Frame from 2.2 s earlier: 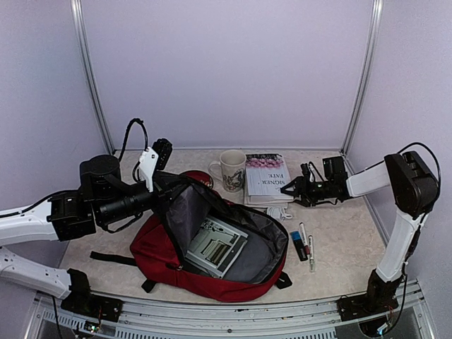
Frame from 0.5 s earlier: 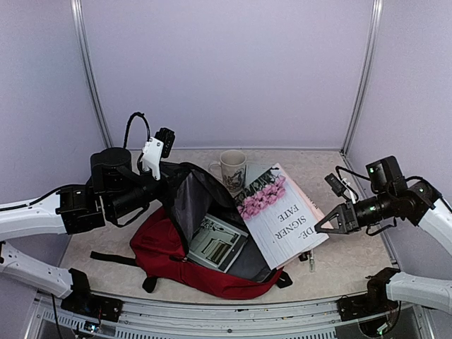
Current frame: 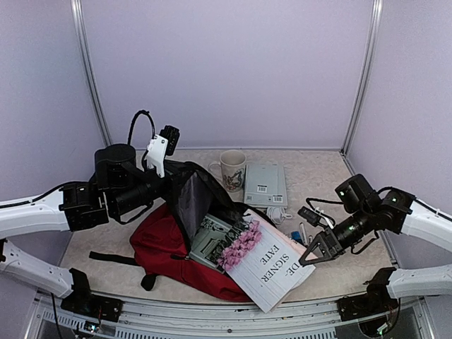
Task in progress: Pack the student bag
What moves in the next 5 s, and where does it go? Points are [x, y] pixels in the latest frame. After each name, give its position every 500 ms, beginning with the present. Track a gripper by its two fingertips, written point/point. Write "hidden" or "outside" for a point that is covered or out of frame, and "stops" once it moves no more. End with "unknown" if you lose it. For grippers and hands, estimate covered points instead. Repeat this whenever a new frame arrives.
red backpack: [202, 237] [207, 244] [207, 244] [206, 240] [205, 239] [203, 238] [201, 235] [200, 232] [195, 234] [188, 237] [186, 238]
white Designer Fate book: [263, 260] [233, 240] [219, 235] [218, 236] [216, 234] [205, 229] [203, 228] [202, 228] [196, 231] [190, 234] [188, 235]
grey illustrated book: [215, 242] [215, 249] [214, 247] [214, 244] [213, 243] [210, 242] [209, 240] [208, 238] [202, 241] [195, 245] [192, 246]
robot's left gripper: [193, 168]/[194, 168] [218, 190]/[218, 191] [220, 191]/[220, 191] [207, 183]/[207, 183] [206, 181]/[206, 182] [198, 178]/[199, 178] [192, 178]/[193, 178] [172, 170]/[172, 171] [158, 162]/[158, 163] stops
robot's right gripper: [301, 263]/[301, 263] [266, 242]/[266, 242] [241, 228]/[245, 229] [247, 200]/[260, 200] [254, 252]/[260, 251] [227, 242]/[233, 240] [287, 192]/[294, 194] [280, 196]/[292, 202] [275, 198]/[283, 203] [293, 199]/[298, 202] [282, 196]/[293, 204]

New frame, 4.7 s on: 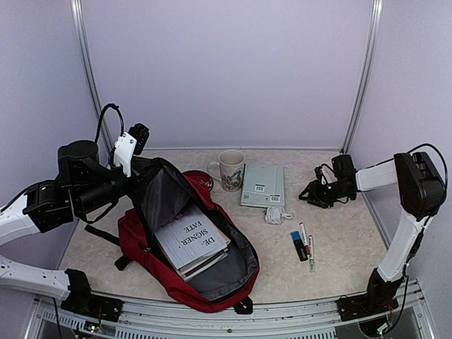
pale green wrapped notebook: [263, 184] [262, 184] [262, 185] [287, 191] [288, 191] [288, 191] [288, 191] [289, 190] [292, 188] [297, 183] [300, 175]
robot's left gripper: [161, 164]/[161, 165] [159, 165]/[160, 166] [158, 166]/[159, 167] [158, 166]/[159, 167] [159, 166]/[159, 167] [164, 167]/[166, 168] [158, 167]/[159, 168] [157, 167]/[158, 168] [158, 167]/[160, 168] [162, 167]/[163, 168] [168, 170]/[170, 171]
robot's right gripper: [299, 197]/[307, 201] [276, 196]/[285, 204] [278, 197]/[280, 200] [313, 197]/[314, 199] [316, 194]/[325, 200] [298, 202]/[306, 216] [290, 207]/[295, 225] [285, 197]/[284, 215] [290, 195]/[287, 208] [298, 193]/[297, 197] [303, 184]/[304, 188]

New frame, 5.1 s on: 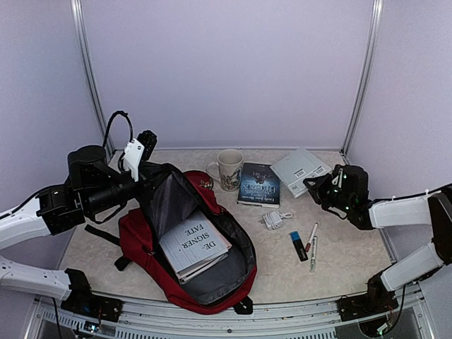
red backpack: [186, 240] [186, 238] [186, 237] [186, 238] [188, 233] [189, 229] [188, 225] stops
white Designer Fate book: [191, 239] [192, 239] [192, 239] [192, 239] [187, 231] [183, 223] [183, 224] [183, 225] [182, 225] stops
pale green wrapped notebook: [301, 172] [292, 151] [249, 238] [228, 244] [210, 220] [192, 200] [190, 211] [190, 214] [189, 215] [183, 218] [178, 221]
grey illustrated book: [194, 248] [194, 247] [194, 247] [194, 247] [191, 238] [188, 230] stops
robot's left gripper: [169, 169]/[171, 170] [178, 164]/[179, 165] [178, 161]/[179, 162] [183, 166]/[185, 168] [184, 177]/[185, 177] [194, 171]/[194, 172] [177, 157]/[177, 157] [176, 158]/[177, 158] [172, 159]/[172, 159] [169, 156]/[169, 156] [167, 155]/[167, 155]
robot's right gripper: [305, 180]/[307, 184] [311, 163]/[313, 165] [286, 243]/[286, 243] [257, 247]/[259, 248] [234, 213]/[236, 215] [205, 201]/[208, 202] [199, 211]/[223, 213] [209, 221]/[239, 215] [209, 221]/[223, 218] [192, 232]/[201, 229] [229, 204]/[240, 201]

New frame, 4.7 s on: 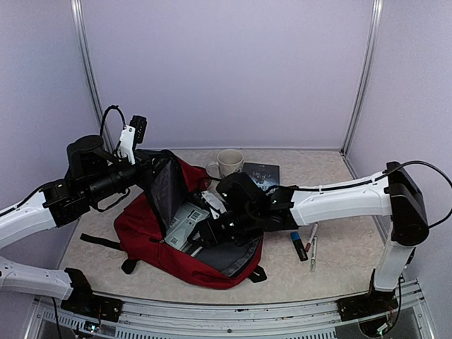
red backpack: [186, 222] [186, 222] [186, 222] [186, 222] [186, 222] [186, 222] [184, 221] [175, 220] [176, 227] [177, 233] [179, 239]
white Designer Fate book: [179, 223] [179, 223] [179, 223] [179, 223] [179, 223] [179, 223] [178, 223] [172, 223] [171, 226] [171, 229] [171, 232]
pale green wrapped notebook: [179, 221] [178, 221] [178, 221] [178, 221] [178, 221] [178, 221] [177, 221] [168, 219] [168, 221] [167, 224] [167, 227]
blue Wuthering Heights book: [259, 185] [259, 185] [259, 185] [259, 185] [262, 184] [265, 182] [265, 182] [265, 182] [267, 181] [269, 180] [271, 179]
grey illustrated book: [187, 230] [187, 230] [187, 230] [187, 230] [187, 230] [187, 230] [186, 229] [181, 229] [180, 232] [178, 235] [177, 238]
robot's left gripper: [169, 156]/[169, 156] [167, 156]/[167, 156] [166, 156]/[167, 156] [167, 156]/[167, 157] [166, 156]/[167, 157] [165, 156]/[166, 156] [156, 152]/[156, 152] [123, 145]/[123, 145] [127, 146]/[128, 146] [164, 155]/[165, 156] [189, 185]/[191, 187]
robot's right gripper: [190, 239]/[201, 234] [262, 182]/[279, 185] [262, 196]/[286, 193] [248, 198]/[272, 192] [246, 203]/[269, 194] [299, 205]/[323, 199] [242, 188]/[267, 181] [246, 196]/[270, 189] [278, 202]/[302, 196] [287, 187]/[308, 193] [285, 171]/[303, 177]

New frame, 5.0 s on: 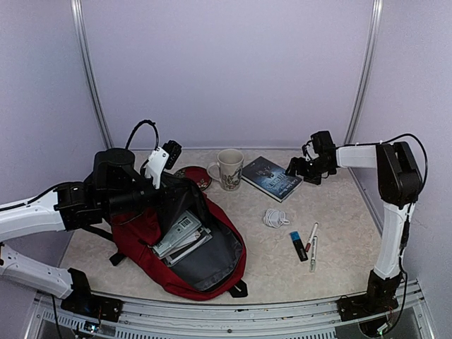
blue Wuthering Heights book: [271, 179] [271, 179] [270, 179] [270, 179] [272, 179] [272, 179] [272, 179] [278, 186] [283, 193] stops
robot's left gripper: [188, 184]/[191, 186] [190, 192]/[193, 195] [190, 193]/[205, 209] [220, 208]/[219, 244] [250, 157]/[268, 174] [259, 183]/[267, 199] [251, 182]/[257, 197] [253, 183]/[259, 198] [257, 193]/[262, 209] [257, 194]/[262, 210] [251, 190]/[256, 206]
robot's right gripper: [286, 173]/[304, 179] [281, 176]/[297, 175] [292, 190]/[303, 188] [295, 195]/[307, 196] [284, 176]/[299, 178] [285, 181]/[301, 181] [281, 178]/[294, 179] [288, 191]/[297, 194] [296, 200]/[307, 205] [293, 195]/[304, 202] [290, 180]/[297, 191]

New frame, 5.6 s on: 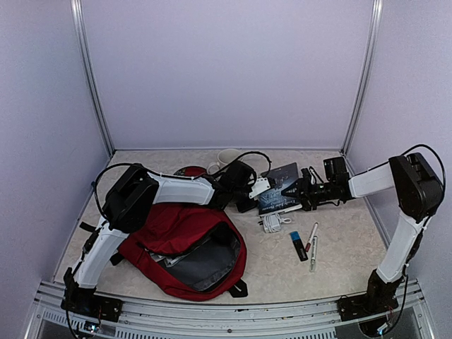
blue Wuthering Heights book: [280, 189] [278, 179] [277, 168] [262, 187] [249, 205] [248, 204] [248, 197] [251, 188] [282, 177] [294, 176] [270, 190]
robot's left gripper: [252, 190]/[258, 205] [256, 190]/[263, 208] [270, 137]/[284, 165] [217, 125]/[226, 155] [232, 181]/[234, 193] [225, 187]/[227, 193] [212, 173]/[212, 179] [215, 171]/[215, 176] [215, 160]/[236, 187] [209, 216]/[225, 250] [191, 196]/[192, 197]
robot's right gripper: [282, 193]/[287, 202] [296, 193]/[298, 195] [308, 165]/[310, 164] [295, 206]/[295, 202] [283, 227]/[281, 223] [282, 220]/[281, 195] [292, 211]/[287, 184] [289, 205]/[287, 202] [298, 199]/[299, 197] [327, 175]/[329, 175] [298, 193]/[299, 192]

